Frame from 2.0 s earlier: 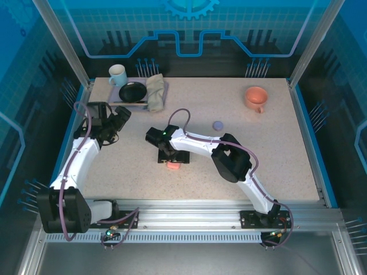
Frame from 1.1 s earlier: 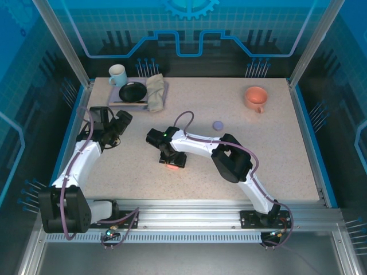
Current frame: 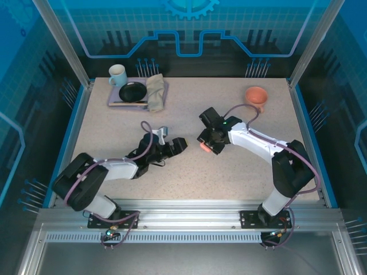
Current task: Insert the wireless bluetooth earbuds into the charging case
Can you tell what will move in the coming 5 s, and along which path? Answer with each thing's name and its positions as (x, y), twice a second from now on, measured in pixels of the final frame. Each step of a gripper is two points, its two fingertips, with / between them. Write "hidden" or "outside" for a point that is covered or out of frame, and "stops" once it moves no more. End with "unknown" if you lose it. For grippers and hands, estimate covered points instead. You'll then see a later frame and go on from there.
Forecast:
pink charging case: (206, 147) (205, 143) (204, 142) (202, 140) (193, 132) (189, 133) (188, 133) (188, 130) (188, 128) (189, 125) (189, 120)
robot's left gripper: (177, 147)/(187, 142) (196, 144)/(202, 143) (202, 141)/(205, 140) (203, 141)/(205, 140) (189, 131)/(191, 130) (188, 133)/(190, 133) (186, 134)/(188, 134) (187, 130)/(188, 130) (187, 129)/(189, 129) (187, 128)/(189, 128) (183, 124)/(189, 124)
robot's right gripper: (203, 141)/(212, 149) (201, 137)/(209, 146) (201, 136)/(208, 145) (202, 132)/(211, 144) (206, 124)/(215, 130) (194, 129)/(200, 130) (195, 132)/(199, 133) (199, 131)/(203, 132) (193, 131)/(195, 132) (192, 130)/(192, 130) (192, 124)/(192, 124)

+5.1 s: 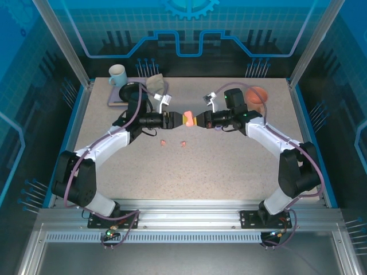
pink charging case: (189, 119) (193, 122) (189, 132) (187, 132) (187, 131) (181, 128) (165, 125) (145, 121) (144, 128) (147, 136) (146, 135)
robot's left gripper: (181, 120)/(187, 120) (179, 120)/(186, 121) (179, 130)/(185, 130) (182, 136)/(186, 135) (184, 138)/(186, 138) (184, 139)/(186, 138) (166, 130)/(169, 131) (146, 124)/(149, 124) (151, 128)/(155, 130) (150, 135)/(154, 138) (149, 134)/(153, 137)
robot's right gripper: (193, 122)/(193, 122) (200, 122)/(200, 122) (195, 130)/(195, 130) (190, 129)/(190, 129) (189, 128)/(189, 128) (191, 126)/(195, 122) (192, 123)/(201, 122) (174, 127)/(185, 129) (165, 136)/(176, 137) (165, 137)/(175, 139) (163, 138)/(174, 141)

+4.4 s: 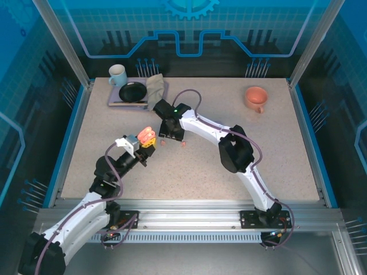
pink charging case: (147, 136) (146, 135) (145, 134) (145, 133) (145, 133) (145, 134) (145, 134) (146, 134) (146, 133) (146, 131) (158, 128)
robot's left gripper: (151, 135)/(155, 138) (149, 134)/(153, 137) (149, 133)/(153, 136) (149, 133)/(153, 136) (149, 133)/(153, 136) (149, 133)/(153, 136) (149, 133)/(153, 136) (149, 134)/(153, 136) (149, 133)/(153, 136) (149, 131)/(153, 133) (158, 128)/(162, 131)
robot's right gripper: (165, 136)/(175, 138) (165, 138)/(175, 141) (162, 139)/(172, 143) (160, 140)/(170, 143) (161, 141)/(169, 144) (163, 142)/(169, 144) (163, 142)/(168, 144) (162, 143)/(167, 145) (163, 143)/(166, 144) (170, 133)/(173, 133) (195, 122)/(197, 123)

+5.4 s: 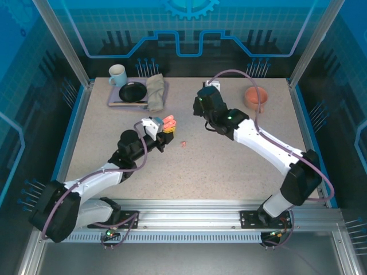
pink charging case: (169, 123) (181, 109) (188, 104) (189, 105) (190, 106) (191, 106) (191, 106) (191, 107) (181, 108) (168, 109) (155, 110)
pink earbud: hidden (192, 96) (189, 96) (191, 99) (193, 101) (193, 103) (192, 105) (192, 106) (182, 108) (169, 109) (157, 110)
robot's left gripper: (171, 125)/(174, 128) (184, 111)/(187, 114) (191, 106)/(194, 109) (191, 106)/(195, 109) (192, 108)/(195, 111) (193, 109)/(196, 112) (193, 110)/(196, 113) (193, 111)/(196, 114) (192, 112)/(195, 115) (175, 113)/(178, 115) (157, 112)/(161, 114)
robot's right gripper: (199, 100)/(202, 101) (194, 98)/(196, 98) (192, 99)/(194, 99) (195, 103)/(196, 103) (194, 108)/(194, 108) (192, 109)/(192, 109) (191, 110)/(191, 110) (192, 110)/(195, 108) (203, 102)/(212, 100) (201, 123)/(214, 125) (183, 140)/(197, 142)

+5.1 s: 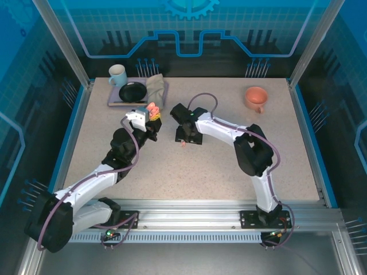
pink charging case: (153, 111) (149, 112) (147, 112) (147, 112) (149, 112) (150, 112) (150, 113) (161, 115) (172, 118) (183, 112) (188, 110)
pink earbud: (154, 111) (150, 112) (149, 112) (149, 112) (151, 112) (151, 112) (152, 113) (163, 116) (174, 119) (186, 113) (192, 110)
pink earbud: (183, 143) (183, 143) (183, 143) (183, 143) (183, 143) (183, 143) (185, 144) hidden hidden hidden (193, 105)
robot's left gripper: (155, 112)/(159, 114) (151, 113)/(155, 115) (150, 114)/(154, 115) (150, 114)/(154, 115) (151, 114)/(155, 116) (151, 115)/(155, 116) (152, 115)/(156, 117) (160, 119)/(163, 121) (174, 124)/(177, 126) (188, 116)/(190, 118) (194, 113)/(196, 116)
robot's right gripper: (182, 140)/(195, 142) (179, 142)/(191, 143) (180, 144)/(189, 145) (181, 143)/(189, 144) (182, 142)/(188, 143) (182, 143)/(187, 144) (184, 143)/(188, 143) (197, 135)/(201, 135) (201, 105)/(205, 105) (197, 100)/(201, 99) (195, 102)/(198, 100)

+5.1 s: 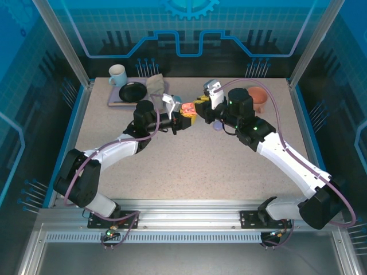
pink charging case: (189, 109) (189, 109) (189, 109) (189, 109) (190, 108) (192, 110) (194, 113) (195, 117) (195, 123) (193, 130) (193, 130)
pink earbud: (193, 105) (192, 106) (190, 108) (188, 109) (188, 110) (189, 111) (191, 113) hidden hidden hidden hidden
robot's left gripper: (194, 113)/(196, 117) (195, 113)/(197, 117) (195, 114)/(197, 117) (195, 113)/(197, 116) (195, 113)/(196, 116) (196, 116)/(197, 119) (197, 118)/(199, 121) (196, 114)/(198, 116) (196, 133)/(199, 131) (190, 140)/(199, 135) (165, 128)/(181, 121)
robot's right gripper: (195, 102)/(198, 100) (195, 102)/(198, 100) (197, 104)/(199, 102) (196, 106)/(197, 105) (203, 94)/(212, 91) (195, 92)/(202, 92) (194, 108)/(198, 107) (219, 117)/(225, 118) (225, 131)/(231, 133) (226, 130)/(234, 132) (233, 124)/(253, 131)

